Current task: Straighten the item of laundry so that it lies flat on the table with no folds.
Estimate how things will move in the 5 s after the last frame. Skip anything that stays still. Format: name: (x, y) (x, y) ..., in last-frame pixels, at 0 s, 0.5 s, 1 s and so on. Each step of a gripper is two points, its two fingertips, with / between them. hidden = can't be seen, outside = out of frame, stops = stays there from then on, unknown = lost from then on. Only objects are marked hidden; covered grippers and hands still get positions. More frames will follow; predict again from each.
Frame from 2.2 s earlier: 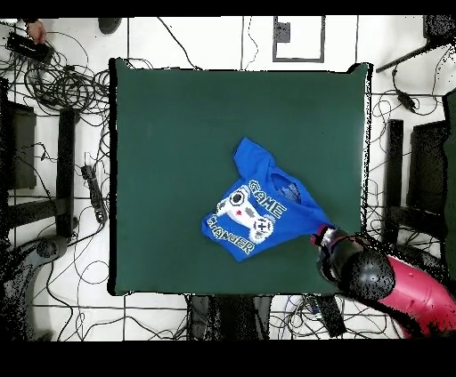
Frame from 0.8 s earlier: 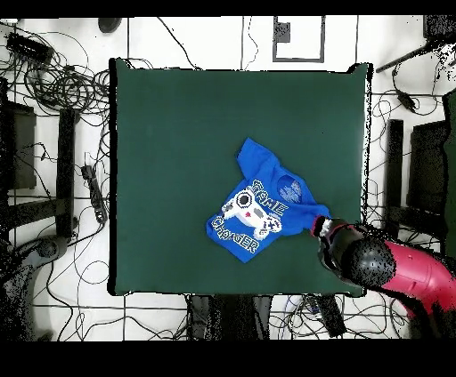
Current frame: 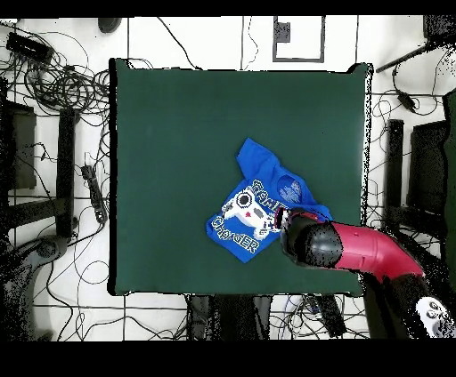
gripper: (289, 211)/(303, 214) (275, 216)/(289, 218) (269, 222)/(282, 224) (269, 224)/(282, 227) (269, 224)/(282, 227) (271, 221)/(285, 223) (280, 208)/(294, 211) (287, 198)/(300, 201) (288, 195)/(301, 198) (283, 196)/(296, 199) (274, 194)/(287, 196)

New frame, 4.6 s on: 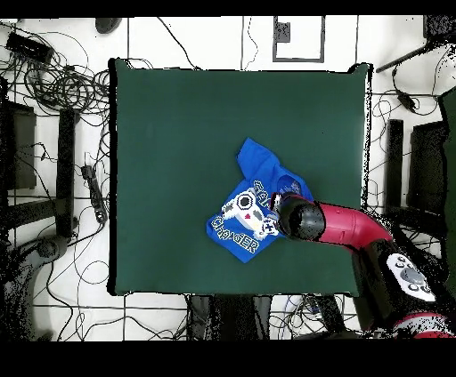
gripper: (281, 197)/(294, 200) (272, 193)/(285, 195) (274, 190)/(287, 192) (291, 190)/(305, 193) (304, 185)/(317, 190) (299, 185)/(313, 189) (290, 188)/(303, 191) (284, 190)/(297, 193) (279, 192)/(291, 196) (280, 190)/(293, 193) (282, 185)/(295, 188)

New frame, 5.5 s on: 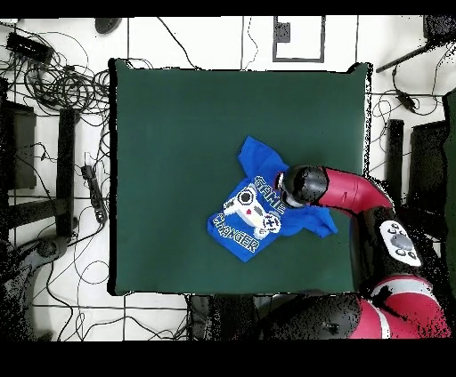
blue printed T-shirt: (266, 201) (271, 197) (273, 194) (276, 193) (279, 191) (281, 192) stops
gripper: (285, 182)/(298, 186) (288, 179)/(301, 183) (295, 176)/(307, 180) (295, 176)/(308, 180) (303, 175)/(315, 180) (321, 182)/(334, 187) (331, 177)/(344, 183) (337, 176)/(350, 182) (338, 174)/(352, 180) (333, 169)/(347, 175) (326, 166)/(340, 170)

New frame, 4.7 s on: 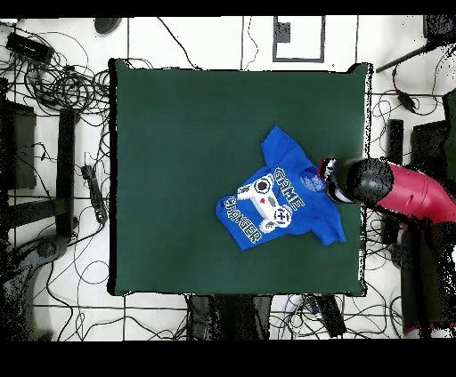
gripper: (331, 168)/(345, 173) (326, 165)/(340, 170) (324, 165)/(339, 169) (319, 163)/(333, 168) (314, 160)/(328, 165) (307, 163)/(321, 167) (303, 166)/(317, 169) (305, 165)/(319, 169) (307, 164)/(321, 168) (310, 160)/(324, 164) (315, 150)/(329, 155)

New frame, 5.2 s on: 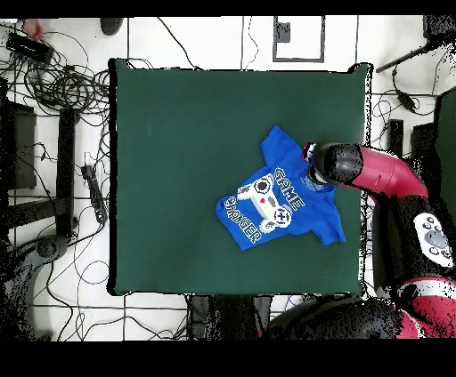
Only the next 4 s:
gripper: (314, 150)/(327, 154) (307, 153)/(320, 157) (311, 152)/(324, 157) (319, 148)/(333, 153) (318, 153)/(332, 157) (311, 164)/(325, 168) (307, 171)/(322, 175) (303, 175)/(318, 179) (305, 184)/(320, 188)

